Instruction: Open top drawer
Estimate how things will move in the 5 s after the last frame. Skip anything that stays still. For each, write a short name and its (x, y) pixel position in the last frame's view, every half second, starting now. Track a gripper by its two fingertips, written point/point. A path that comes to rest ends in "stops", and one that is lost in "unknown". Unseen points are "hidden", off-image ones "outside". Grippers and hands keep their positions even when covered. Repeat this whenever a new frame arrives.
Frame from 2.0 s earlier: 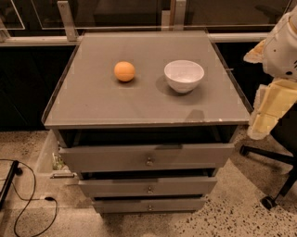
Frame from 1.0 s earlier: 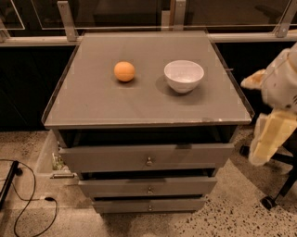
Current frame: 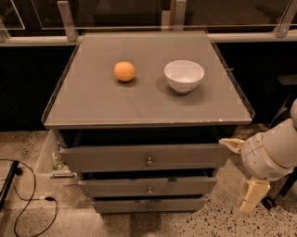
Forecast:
gray wooden drawer: (147, 152) (147, 152) (147, 152) (147, 152) (147, 152) (147, 152) (147, 152) (147, 152) (147, 152) (146, 156) (146, 160)
white gripper with yellow fingers: (220, 141)/(244, 212) (217, 142)/(239, 211) (212, 141)/(232, 205) (209, 140)/(226, 200) (204, 138)/(219, 195) (197, 135)/(211, 190) (192, 134)/(204, 188) (190, 136)/(200, 187) (189, 139)/(196, 181) (191, 147)/(196, 177) (194, 156)/(196, 174)

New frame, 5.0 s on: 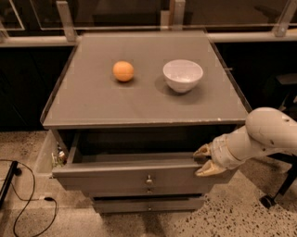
gray wooden drawer: (146, 160) (147, 160) (147, 161) (147, 162) (147, 166) (147, 170) (147, 175) (147, 176) (147, 177) (147, 178) (147, 180)
white gripper with yellow fingers: (194, 156)/(196, 174) (194, 156)/(197, 175) (195, 157)/(197, 176) (199, 161)/(207, 205) (201, 168)/(208, 205) (203, 177)/(207, 199) (207, 188)/(211, 208) (206, 189)/(211, 211) (206, 190)/(211, 212) (202, 191)/(209, 219) (195, 195)/(206, 231)

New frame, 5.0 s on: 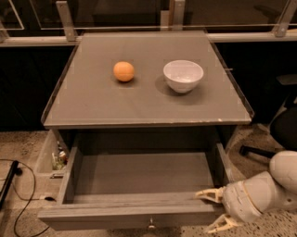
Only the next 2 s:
gray wooden drawer: (147, 180) (147, 182) (147, 184) stops
white gripper with yellow fingers: (195, 195)/(206, 231) (198, 200)/(207, 232) (200, 205)/(208, 233) (201, 209)/(209, 234) (201, 209)/(209, 235)

